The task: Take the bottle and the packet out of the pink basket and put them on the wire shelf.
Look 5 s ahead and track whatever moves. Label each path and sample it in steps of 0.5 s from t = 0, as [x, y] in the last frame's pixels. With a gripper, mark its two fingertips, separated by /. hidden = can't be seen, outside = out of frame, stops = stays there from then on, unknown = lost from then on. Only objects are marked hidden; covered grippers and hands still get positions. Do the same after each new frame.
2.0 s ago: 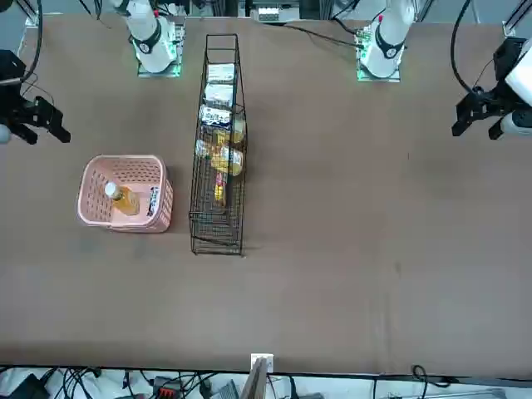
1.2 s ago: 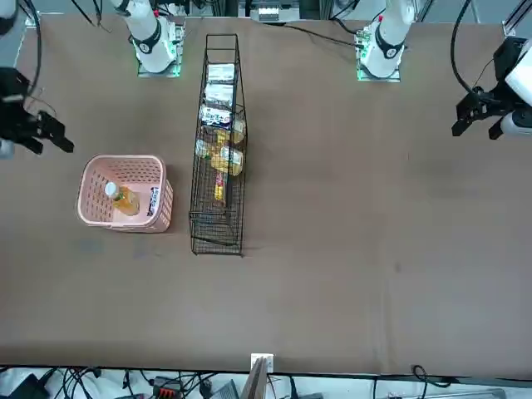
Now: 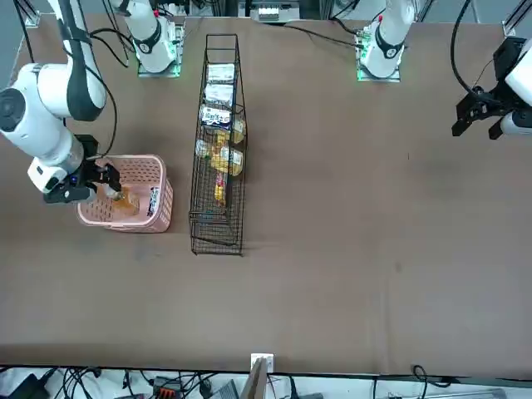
yellow drink bottle with white cap: [123, 199] [123, 199] [123, 199] [123, 199] [124, 200] [124, 201] [123, 202] [113, 201] [99, 196] [103, 196] [125, 198]
left gripper: [120, 189]/[98, 192] [121, 190]/[102, 195] [124, 193]/[106, 196] [124, 193]/[108, 197] [124, 193]/[109, 198] [125, 194]/[111, 199] [124, 195]/[111, 199] [113, 192]/[101, 196] [97, 186]/[82, 191] [99, 184]/[81, 191] [118, 185]/[102, 195]

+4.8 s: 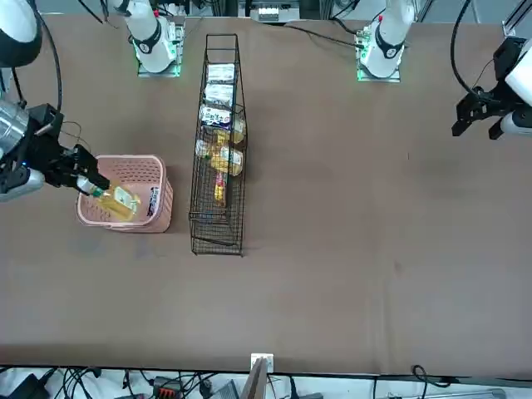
yellow drink bottle with white cap: [114, 199] [135, 198] [157, 197] [176, 195] [190, 188] [204, 182] [208, 182] [208, 192] [209, 195] stops
left gripper: [108, 185]/[91, 195] [128, 184]/[113, 195] [149, 184]/[135, 196] [167, 182]/[156, 195] [182, 178]/[172, 189] [197, 174]/[189, 183] [202, 174]/[194, 183] [200, 184]/[192, 193] [202, 187]/[194, 195] stops

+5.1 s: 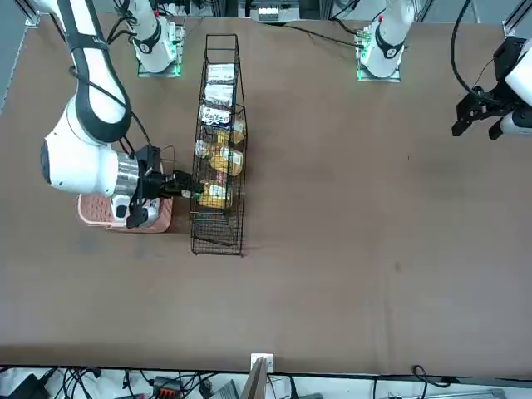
left gripper: [204, 188]/[195, 196] [205, 188]/[195, 197] [205, 188]/[195, 198] [203, 189]/[189, 199] [203, 189]/[187, 199] [196, 192]/[179, 202] [170, 196]/[152, 205] [135, 189]/[115, 199] [126, 185]/[104, 191] [134, 190]/[113, 192] [141, 192]/[121, 194]

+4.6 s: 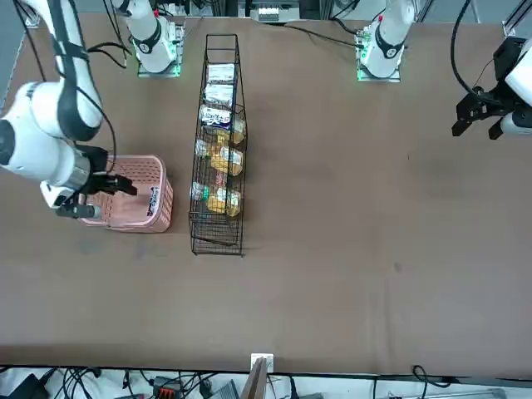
left gripper: [136, 192]/[116, 194] [143, 192]/[123, 194] [149, 192]/[131, 194] [155, 192]/[139, 195] [157, 194]/[141, 197] [158, 195]/[143, 198] [158, 196]/[144, 198] [158, 197]/[145, 199] stops

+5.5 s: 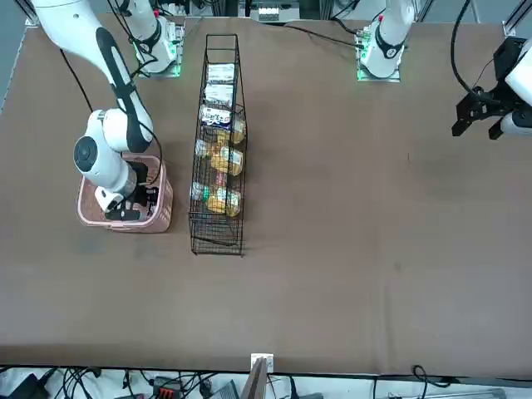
blue and white packet: [153, 201] [153, 201] [153, 201] [153, 201] [153, 201] [153, 201] [153, 201] [153, 201] [152, 201] [149, 199] [141, 194]
left gripper: [158, 199]/[149, 201] [158, 199]/[149, 201] [158, 200]/[150, 202] [158, 200]/[150, 202] [157, 200]/[150, 202] [156, 200]/[151, 202] [156, 200]/[151, 202] [156, 200]/[151, 202] [155, 200]/[150, 201] [154, 198]/[148, 199] [148, 192]/[141, 194]

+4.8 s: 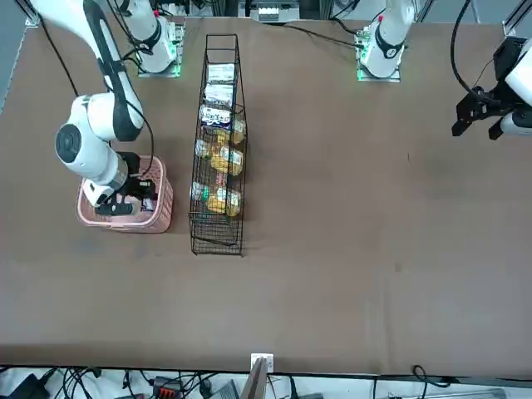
blue and white packet: [147, 198] [136, 190] [124, 182] [109, 173] [107, 160] [125, 141] [145, 138] [165, 136] [188, 139] [201, 148] [208, 149]
left gripper: [153, 196]/[146, 198] [142, 188]/[136, 189] [131, 179]/[124, 181] [117, 170]/[109, 171] [116, 155]/[107, 158] [133, 139]/[125, 144] [151, 137]/[144, 143] [168, 137]/[162, 144] [189, 140]/[184, 149] [200, 149]/[196, 158] [208, 152]/[204, 160]

